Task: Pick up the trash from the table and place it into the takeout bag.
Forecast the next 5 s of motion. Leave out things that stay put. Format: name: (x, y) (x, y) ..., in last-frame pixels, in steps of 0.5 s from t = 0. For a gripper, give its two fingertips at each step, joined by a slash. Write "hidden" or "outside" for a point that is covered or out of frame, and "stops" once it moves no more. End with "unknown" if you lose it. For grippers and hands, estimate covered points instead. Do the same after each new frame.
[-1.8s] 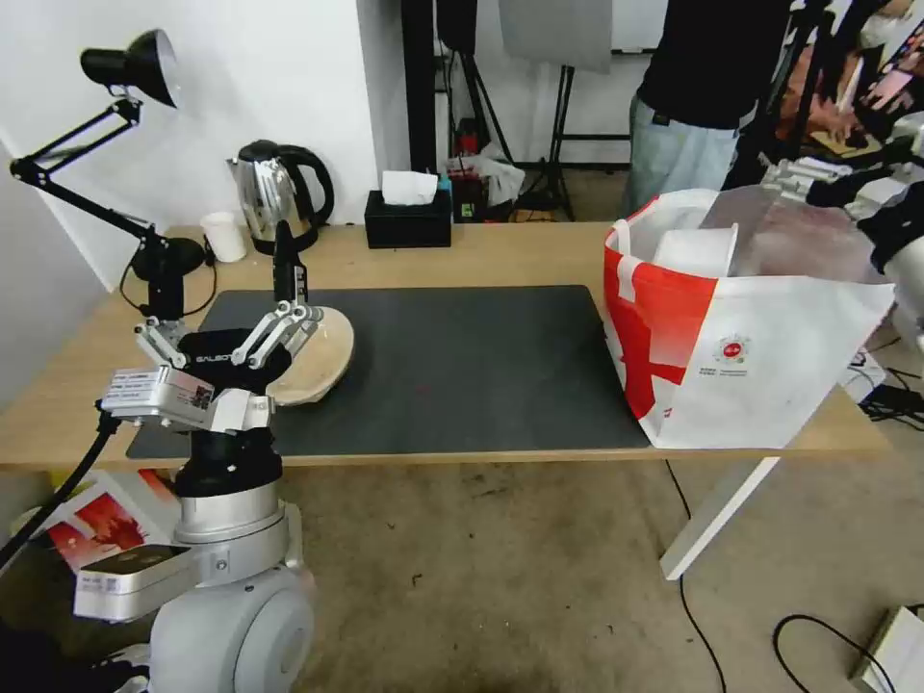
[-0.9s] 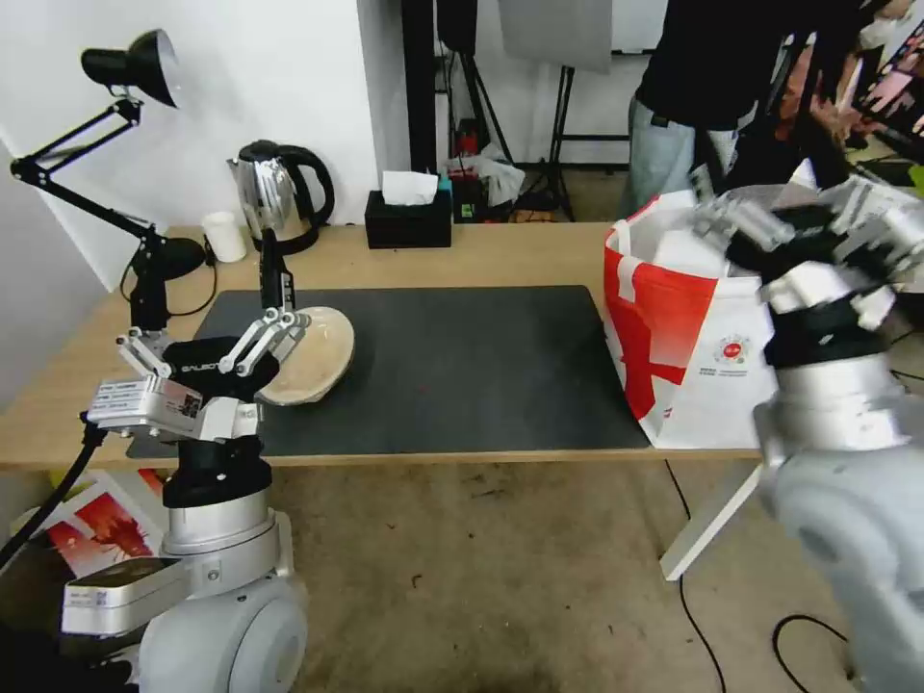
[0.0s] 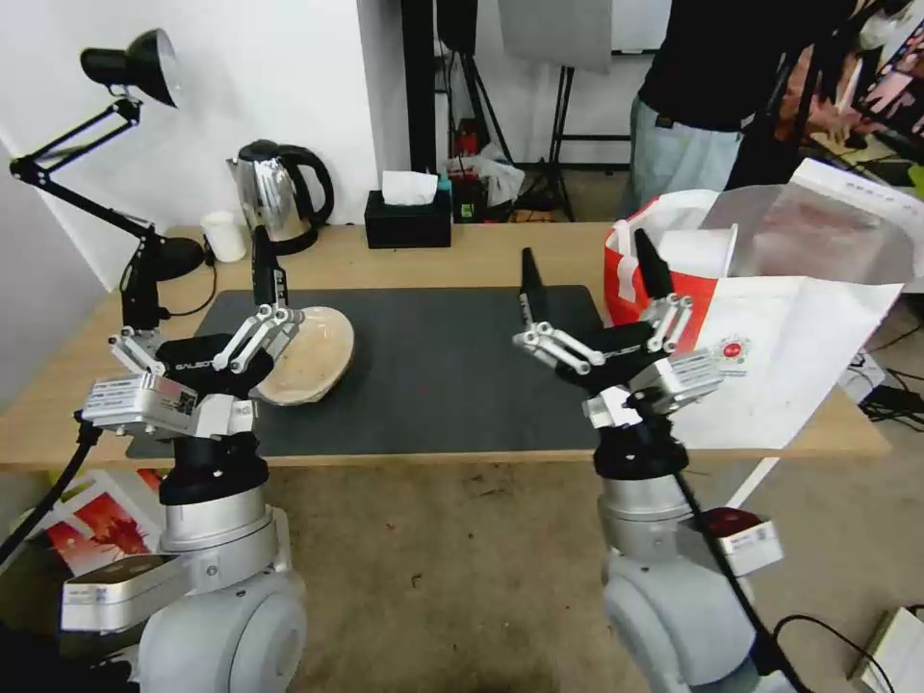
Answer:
robot's left gripper: (150, 255)/(261, 232) (155, 256)/(265, 234) (168, 264)/(271, 241) (205, 309)/(285, 287) (187, 321)/(233, 272) (217, 347)/(255, 288) (203, 358)/(243, 300) (193, 366)/(236, 311) (219, 376)/(258, 321) (246, 385)/(283, 332) (268, 390)/(305, 339)
robot's right gripper: (638, 231)/(529, 250) (614, 236)/(500, 257) (621, 235)/(505, 253) (630, 236)/(512, 252) (627, 239)/(511, 256) (624, 240)/(508, 258) (616, 243)/(502, 262) (614, 243)/(500, 262) (615, 244)/(502, 261) (616, 244)/(503, 262) (623, 244)/(509, 261)

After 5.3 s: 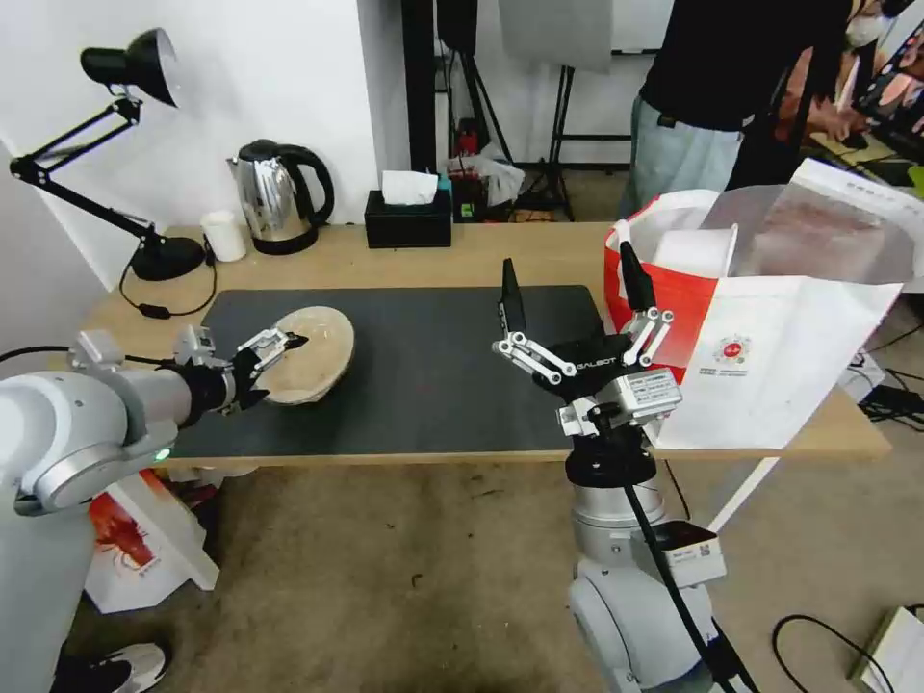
robot's left gripper: (270, 392)/(307, 342) (248, 385)/(287, 334) (242, 392)/(280, 341) (239, 397)/(277, 346) (250, 401)/(285, 350) (262, 404)/(296, 354) (272, 402)/(305, 353) (281, 402)/(314, 354) (286, 399)/(315, 356) (295, 385)/(305, 370) (292, 378)/(293, 377)

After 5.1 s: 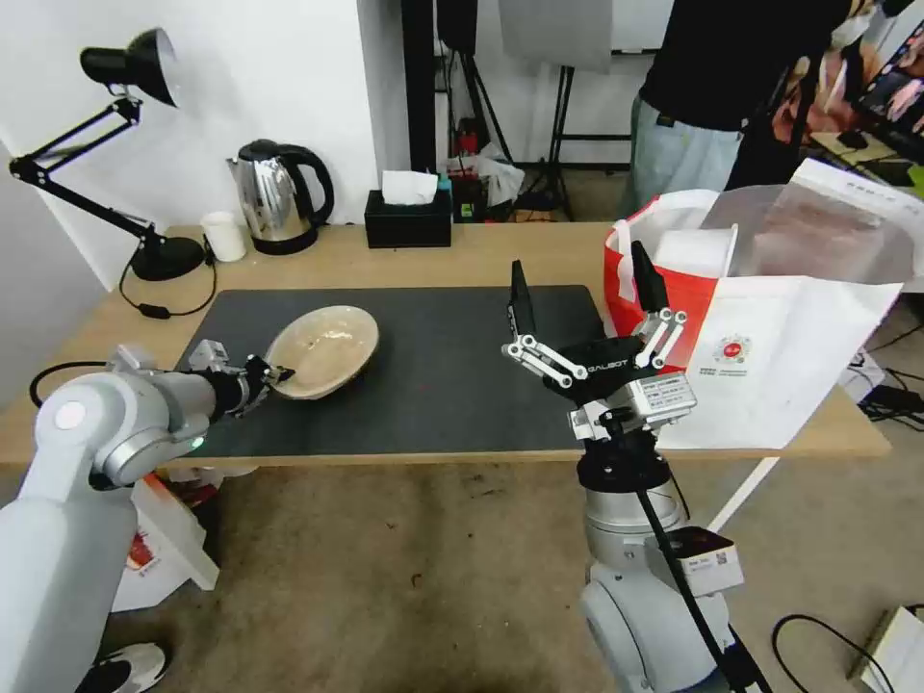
beige takeout bowl with clear lid: (322, 352) (318, 342) (334, 271) (351, 200) (369, 140) (403, 129) (462, 124) (505, 119) (533, 117) (566, 118) (600, 126)
robot's left gripper: (292, 377)/(293, 375) (288, 367)/(289, 365) (278, 346)/(278, 344) (292, 255)/(292, 254) (336, 178)/(337, 176) (365, 174)/(366, 173) (424, 167)/(425, 166) (465, 162)/(466, 161) (481, 153)/(482, 152) (519, 154)/(520, 153) (550, 161)/(551, 160)
robot's right gripper: (634, 244)/(518, 263) (638, 243)/(522, 262) (640, 243)/(523, 261) (642, 243)/(523, 260) (664, 232)/(538, 248) (760, 198)/(596, 218) (780, 189)/(614, 207) (786, 166)/(624, 182) (776, 167)/(622, 181) stops

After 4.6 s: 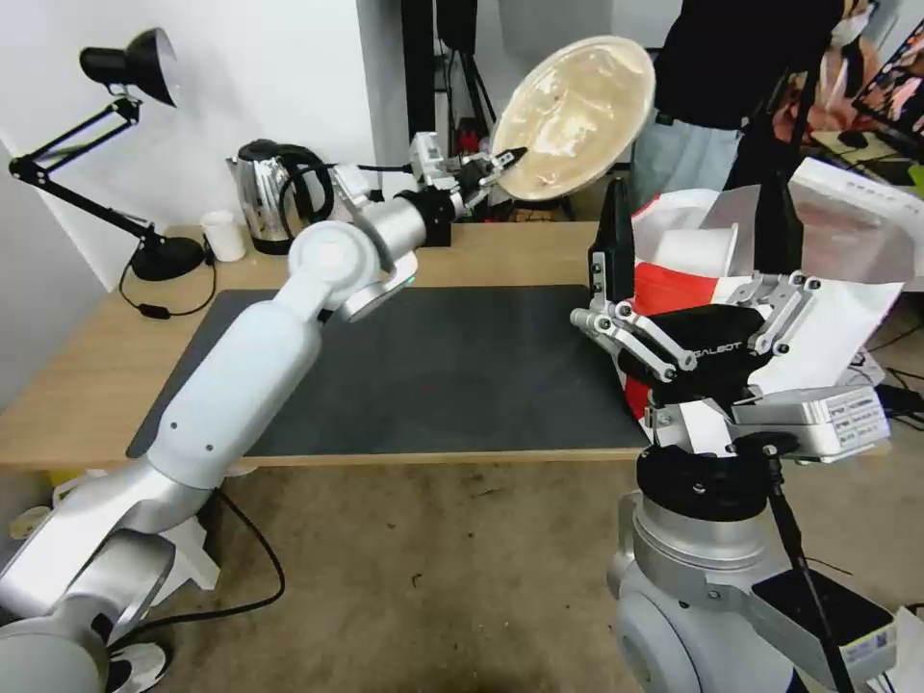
beige takeout bowl with clear lid: (573, 118) (606, 128) (645, 137) (674, 142) (702, 147) (724, 156) (747, 167) (767, 175) (763, 184) (759, 193) (751, 202)
robot's left gripper: (525, 156)/(526, 154) (554, 162)/(556, 161) (592, 169)/(594, 168) (614, 172)/(616, 171) (642, 176)/(644, 175) (663, 176)/(665, 175) (684, 189)/(686, 188) (699, 200)/(701, 199) (698, 213)/(700, 212) (690, 223)/(692, 222) (683, 225)/(693, 222)

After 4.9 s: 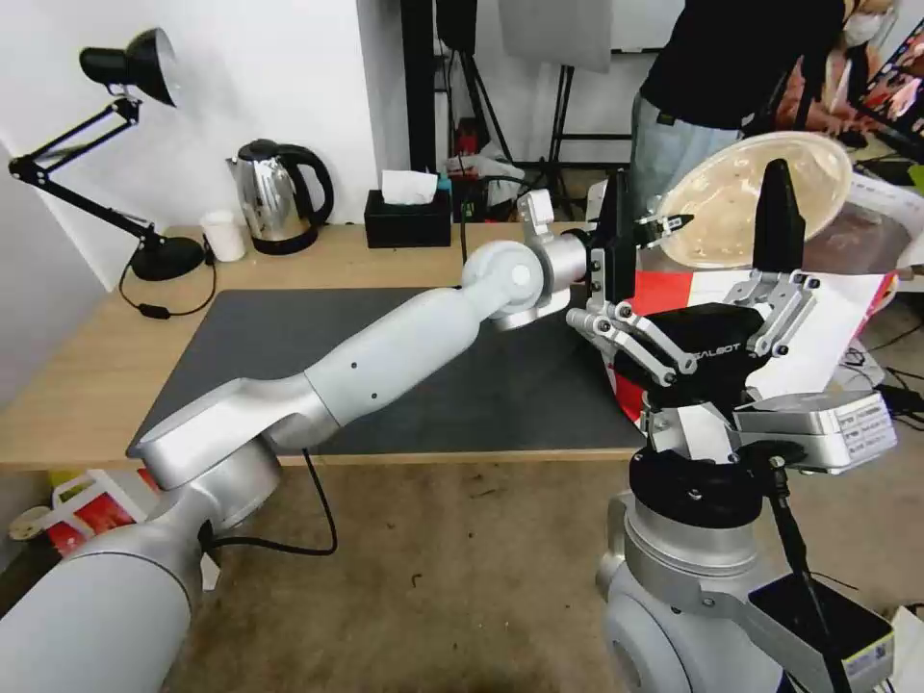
beige takeout bowl with clear lid: (755, 201) (734, 208) (718, 213) (718, 207) (718, 202) (716, 209) (714, 220) (715, 232) (717, 243) (712, 247) (705, 248)
robot's left gripper: (684, 225)/(690, 223) (666, 222)/(702, 211) (645, 225)/(704, 209) (639, 226)/(699, 212) (635, 241)/(695, 233) (641, 242)/(703, 241) (628, 243)/(688, 247) (631, 246)/(689, 260) (633, 234)/(692, 251) (638, 226)/(697, 244) (638, 206)/(697, 225)
robot's right gripper: (775, 164)/(621, 176) (777, 166)/(623, 178) (778, 165)/(624, 177) (787, 157)/(633, 168) (788, 157)/(636, 166) (790, 157)/(639, 165) (791, 157)/(641, 163) (790, 154)/(640, 160) (781, 157)/(634, 161) (765, 160)/(620, 166) (754, 163)/(611, 170)

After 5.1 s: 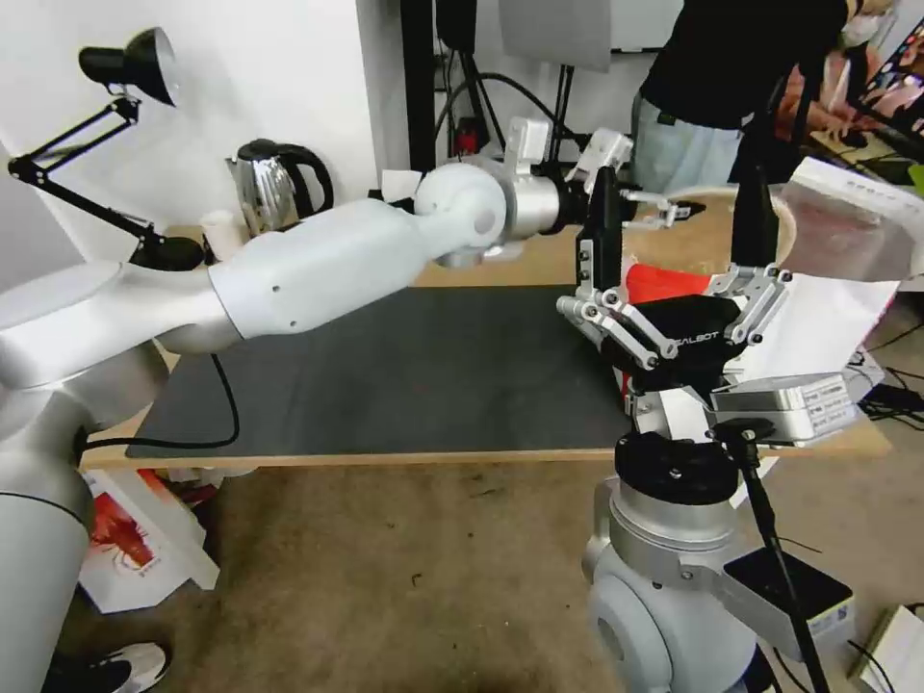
robot's left gripper: (640, 199)/(699, 217) (660, 165)/(723, 182) (681, 148)/(750, 161) (653, 66)/(724, 65) (505, 44)/(559, 52) outside outside/(263, 19) (138, 152)/(245, 163) (161, 243)/(265, 239) (279, 273)/(372, 267) (260, 247)/(358, 244)
robot's right gripper: (753, 163)/(610, 170) (746, 165)/(604, 173) (741, 167)/(600, 175) (735, 167)/(595, 176) (729, 172)/(591, 181) (730, 171)/(592, 182) (775, 173)/(634, 178) (705, 186)/(580, 197) (680, 194)/(560, 207) (653, 220)/(532, 237) (647, 230)/(527, 243)

